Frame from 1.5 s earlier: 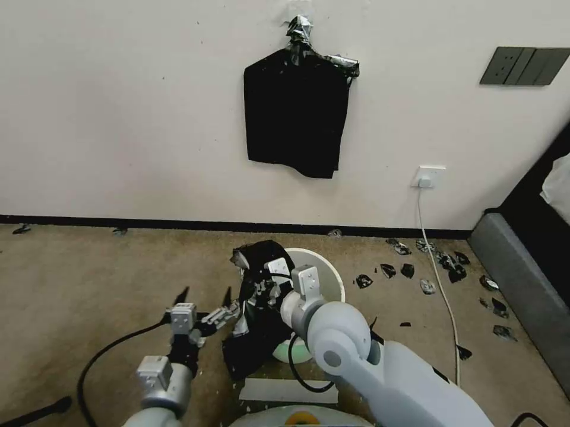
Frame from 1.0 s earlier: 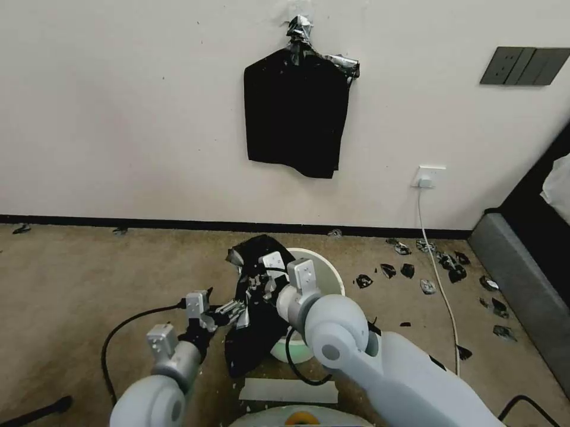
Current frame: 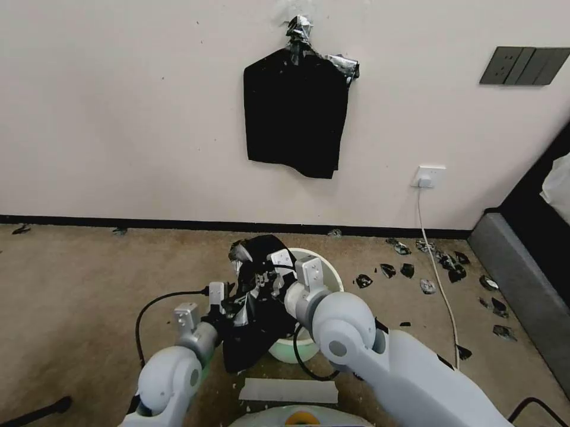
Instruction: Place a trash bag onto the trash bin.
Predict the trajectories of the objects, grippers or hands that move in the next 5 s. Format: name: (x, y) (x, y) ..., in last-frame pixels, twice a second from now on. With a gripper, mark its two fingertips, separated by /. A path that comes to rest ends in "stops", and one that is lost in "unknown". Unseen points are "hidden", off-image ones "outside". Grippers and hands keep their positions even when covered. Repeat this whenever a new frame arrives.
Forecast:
black trash bag: (257, 301) (255, 300) (253, 299) (255, 290) (258, 279) (261, 266) (256, 254) (256, 254) (256, 262) (258, 264) (261, 264)
light green trash bin: (293, 304) (291, 305) (289, 305) (285, 304) (281, 304) (274, 298) (263, 279) (256, 275) (253, 277) (254, 278) (258, 277)
robot's left gripper: (234, 288)/(264, 287) (250, 287)/(263, 287) (251, 287)/(253, 287) (244, 283)/(246, 282) (235, 275)/(238, 275) (228, 267)/(230, 267) (214, 253)/(216, 252) (204, 252)/(206, 251) (208, 262)/(210, 261) (208, 261)/(210, 260) (215, 258)/(217, 257)
robot's right gripper: (257, 270)/(257, 270) (262, 268)/(262, 268) (263, 268)/(263, 268) (270, 250)/(270, 250) (290, 236)/(290, 236) (312, 235)/(312, 235) (322, 246)/(321, 246) (317, 260)/(317, 260) (327, 244)/(312, 252) (315, 211)/(284, 240) (302, 253)/(284, 290)

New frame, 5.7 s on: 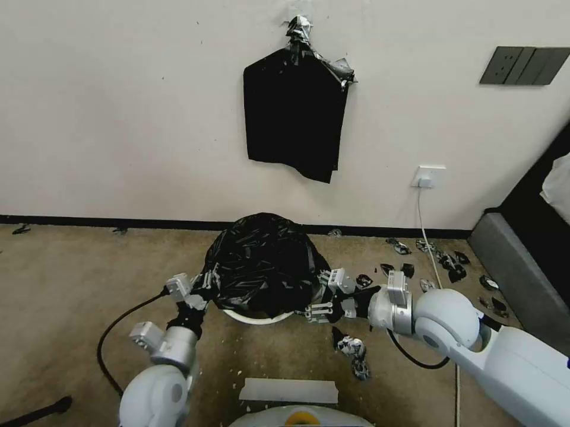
black trash bag: (265, 267) (263, 265) (259, 271) (262, 279) (268, 279) (269, 278) (268, 277) (267, 281) (266, 287) (277, 293) (282, 296)
light green trash bin: (259, 277) (258, 277) (257, 277) (259, 283) (265, 285) (267, 286) (267, 286) (267, 288) (267, 292) (279, 296) (284, 298)
robot's left gripper: (218, 257)/(220, 256) (217, 258)/(219, 257) (213, 261)/(215, 260) (214, 262)/(216, 260) (222, 266)/(224, 264) (226, 267)/(228, 266) (225, 266)/(227, 264) (220, 270)/(222, 269) (223, 270)/(226, 269) (233, 266)/(235, 265) (241, 267)/(244, 267)
robot's right gripper: (297, 278)/(285, 304) (291, 287)/(288, 292) (283, 299)/(283, 299) (286, 335)/(286, 336) (299, 338)/(299, 338) (306, 332)/(306, 332) (309, 327)/(309, 327) (317, 322)/(314, 348) (364, 208)/(335, 234) (321, 204)/(304, 222) (292, 269)/(292, 269)

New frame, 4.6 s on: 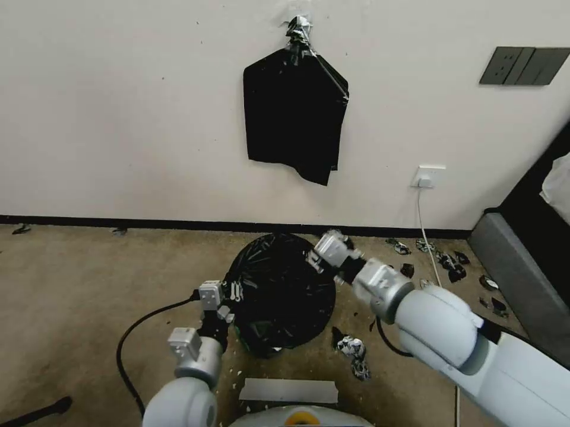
black trash bag: (280, 294) (283, 296) (286, 297) (289, 296) (289, 296) (290, 300) (293, 308) (296, 319) stops
light green trash bin: (281, 297) (284, 299) (287, 300) (289, 300) (289, 299) (290, 304) (294, 312) (297, 322) stops
robot's left gripper: (235, 267)/(238, 267) (242, 267)/(245, 268) (247, 268)/(250, 269) (249, 268)/(252, 268) (250, 267)/(253, 267) (243, 272)/(246, 272) (249, 285)/(251, 284) (255, 297)/(257, 296) (247, 303)/(262, 298) (230, 305)/(264, 296) (174, 260)/(216, 260)
robot's right gripper: (312, 219)/(299, 234) (290, 273)/(290, 273) (281, 283)/(281, 283) (280, 282)/(280, 282) (282, 283)/(282, 283) (290, 277)/(290, 277) (314, 235)/(307, 240) (326, 238)/(297, 257) (333, 241)/(298, 265) (335, 242)/(300, 265) (386, 256)/(346, 263)

